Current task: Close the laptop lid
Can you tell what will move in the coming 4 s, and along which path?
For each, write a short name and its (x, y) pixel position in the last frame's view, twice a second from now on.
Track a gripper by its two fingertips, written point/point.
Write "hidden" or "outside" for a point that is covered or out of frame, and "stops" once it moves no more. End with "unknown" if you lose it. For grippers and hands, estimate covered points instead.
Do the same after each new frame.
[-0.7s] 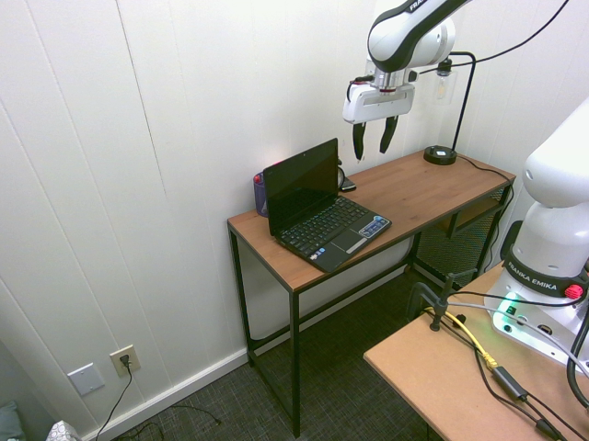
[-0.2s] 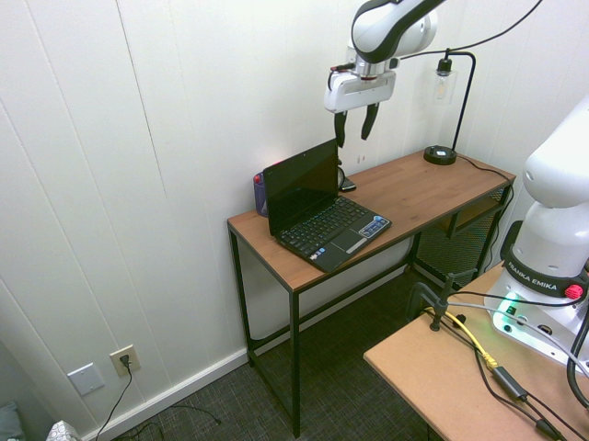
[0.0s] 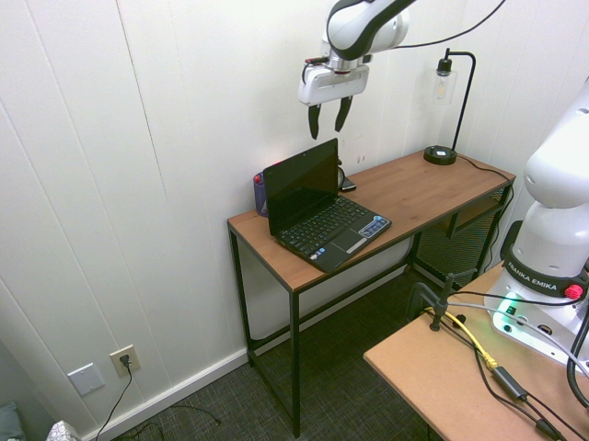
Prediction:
black laptop: (320, 209) (320, 209) (320, 209) (320, 209) (322, 211) (327, 219) (332, 227) stops
robot gripper: (315, 139)/(337, 131) (296, 146)/(314, 140) (283, 152)/(297, 148) (292, 156)/(296, 155) (303, 167)/(305, 166) (315, 183)/(318, 182) (329, 200)/(332, 199) (338, 212)/(341, 211) (342, 220)/(345, 219)

